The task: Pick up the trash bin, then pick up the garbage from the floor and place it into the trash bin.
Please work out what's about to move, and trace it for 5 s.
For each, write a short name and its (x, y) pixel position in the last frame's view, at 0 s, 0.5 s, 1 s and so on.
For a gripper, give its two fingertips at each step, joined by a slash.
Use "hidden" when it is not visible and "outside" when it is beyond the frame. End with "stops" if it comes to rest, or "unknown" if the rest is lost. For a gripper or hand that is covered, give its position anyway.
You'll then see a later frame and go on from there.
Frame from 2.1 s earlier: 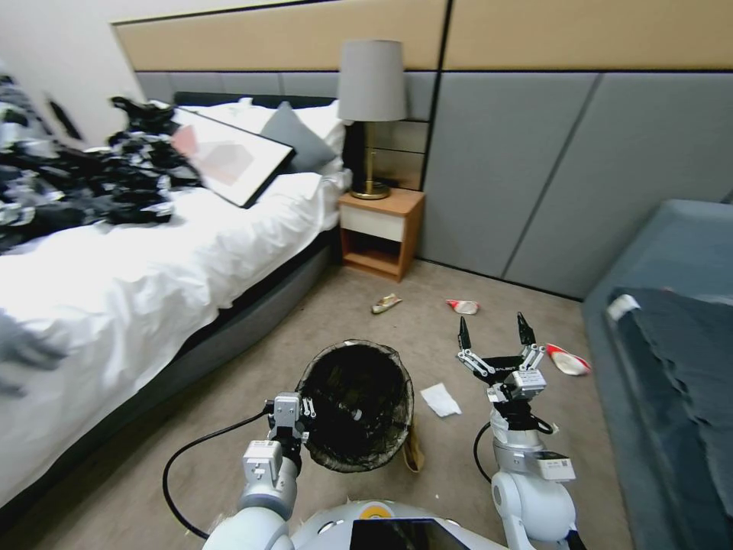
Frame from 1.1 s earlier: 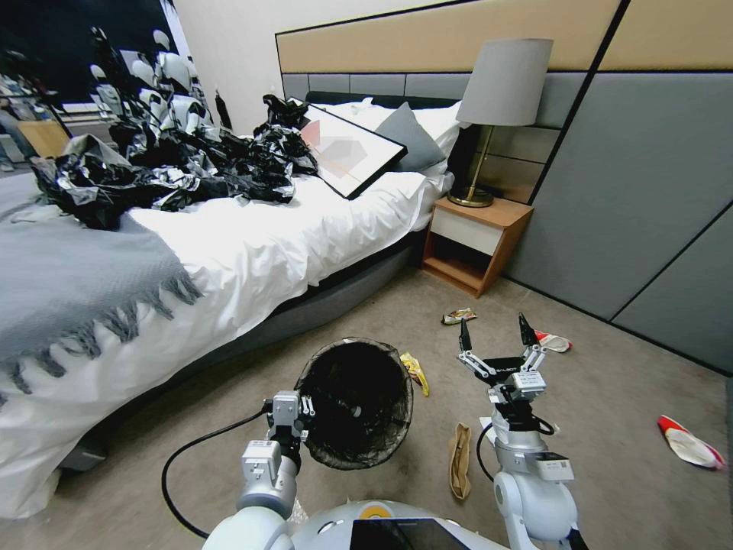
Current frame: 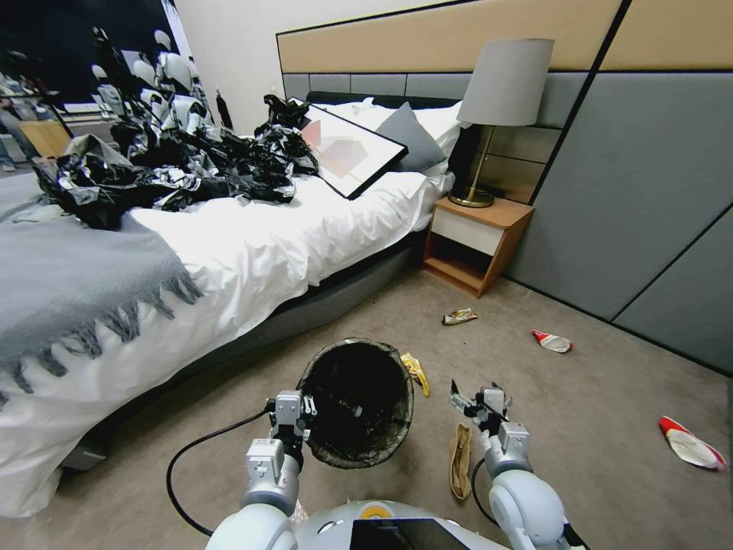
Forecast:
brown paper bag: (460, 461) (460, 461) (460, 461) (460, 460) (458, 458) (456, 433) (454, 375) (437, 333) (360, 353) (359, 376) (358, 399)
robot's right gripper: (490, 386)/(452, 384) (480, 433)/(445, 432) (479, 455)/(445, 456) (468, 456)/(439, 456) (458, 450)/(447, 450) (454, 449)/(454, 449) (456, 426)/(456, 426) (442, 311)/(442, 311) (358, 381)/(358, 381) (345, 416)/(345, 417) (356, 408)/(349, 417)

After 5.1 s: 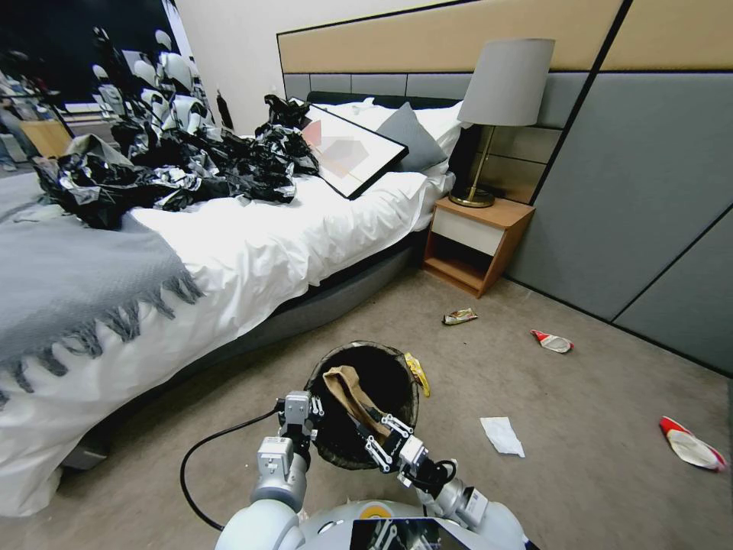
brown paper bag: (357, 403) (355, 415) (354, 422) stops
robot's right gripper: (359, 404)/(348, 417) (371, 391)/(342, 427) (391, 352)/(350, 393) (513, 299)/(454, 308) (520, 336)/(464, 337) (521, 340)/(473, 336) (514, 378)/(478, 373) (510, 410)/(477, 405) (515, 431)/(482, 426) (512, 440)/(485, 435) (505, 440)/(490, 437)

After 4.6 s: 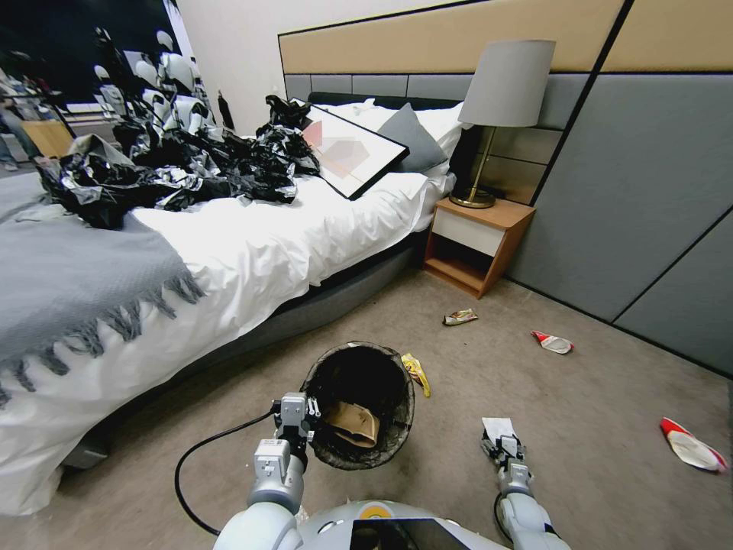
black trash bin: (357, 406) (358, 405) (358, 405) (359, 405) (364, 409) (368, 411) (372, 413) (374, 413) (373, 412) (368, 412) (364, 409)
brown paper bag: (352, 424) (352, 424) (352, 423) (354, 423) (357, 426) (360, 428) (363, 430) (367, 429) (368, 427) (366, 426) (364, 422)
white tissue: (502, 435) (505, 437) (508, 438) (503, 425) (462, 356) (418, 351) (372, 388) (348, 408) (361, 395) (378, 382) (369, 390)
robot's left gripper: (311, 383)/(312, 383) (311, 382)/(312, 382) (312, 382)/(312, 382) (312, 382)/(312, 382) (317, 385)/(317, 385) (327, 390)/(327, 390) (329, 389)/(329, 389) (329, 387)/(329, 387) (327, 387)/(327, 387) (324, 387)/(324, 387) (318, 384)/(318, 384)
robot's right gripper: (511, 441)/(485, 436) (504, 440)/(491, 437) (499, 440)/(499, 440) (499, 436)/(499, 436) (456, 347)/(456, 347) (368, 370)/(368, 370) (331, 417)/(330, 417) (340, 424)/(339, 424) (358, 400)/(344, 418) (405, 336)/(367, 371) (503, 324)/(453, 332)

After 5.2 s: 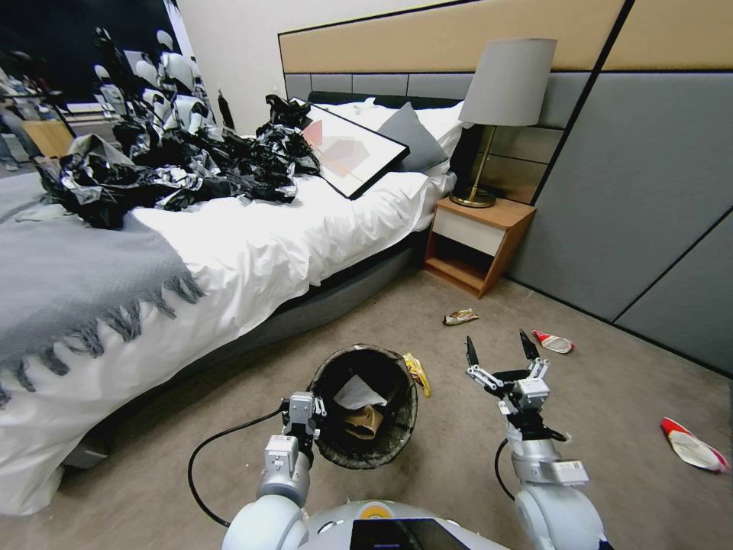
red and white wrapper: (694, 446) (694, 446) (691, 444) (662, 426) (596, 386) (530, 345) (486, 323) (456, 314) (451, 314) (454, 326) (461, 343)
robot's right gripper: (518, 332)/(467, 339) (517, 338)/(465, 343) (536, 354)/(482, 355) (542, 351)/(488, 350) (542, 350)/(487, 349) (544, 348)/(489, 347) (544, 348)/(489, 347) (544, 347)/(489, 346) (539, 347)/(485, 347) stops

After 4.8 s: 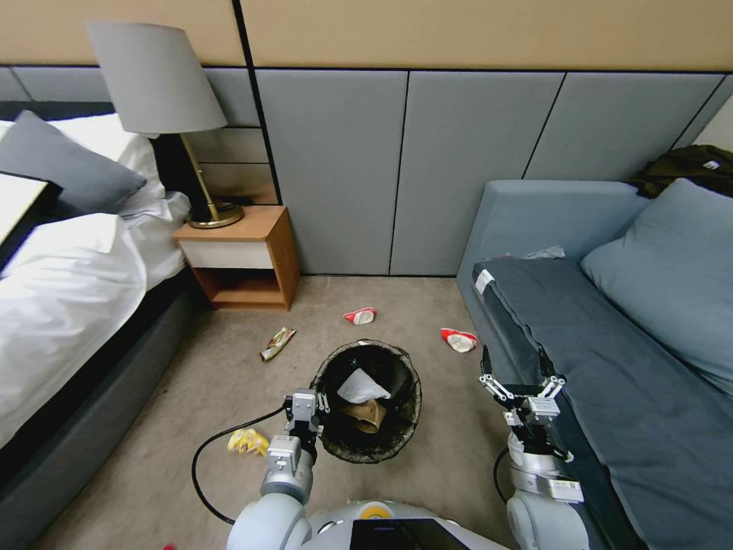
red and white wrapper: (459, 339) (463, 349) (466, 356) stops
robot's right gripper: (537, 348)/(483, 348) (531, 345)/(478, 347) (525, 337)/(472, 343) (489, 314)/(447, 329) (457, 334)/(432, 356) (461, 340)/(442, 361) (463, 347)/(445, 367) (463, 350)/(445, 369) (463, 347)/(443, 363) (468, 350)/(448, 364) (473, 366)/(452, 376)

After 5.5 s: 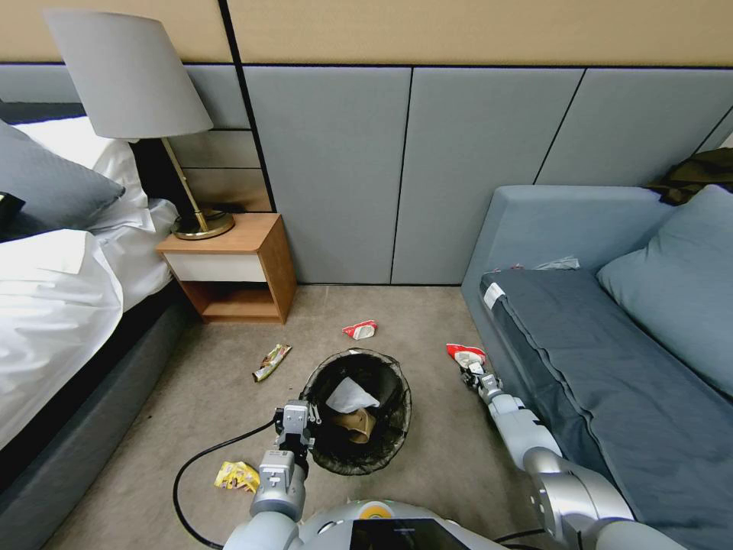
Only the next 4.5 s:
red and white wrapper: (466, 356) (466, 356) (468, 355) (470, 354) (472, 352) (472, 350) (473, 348) (474, 346) (470, 324) (441, 308)
robot's right gripper: (471, 363)/(462, 367) (468, 353)/(467, 353) (468, 358)/(463, 359) (477, 355)/(459, 361) (478, 351)/(459, 357) (475, 351)/(462, 355) (468, 354)/(468, 354) (469, 355)/(469, 355) (463, 328)/(463, 328) (433, 306)/(433, 306)

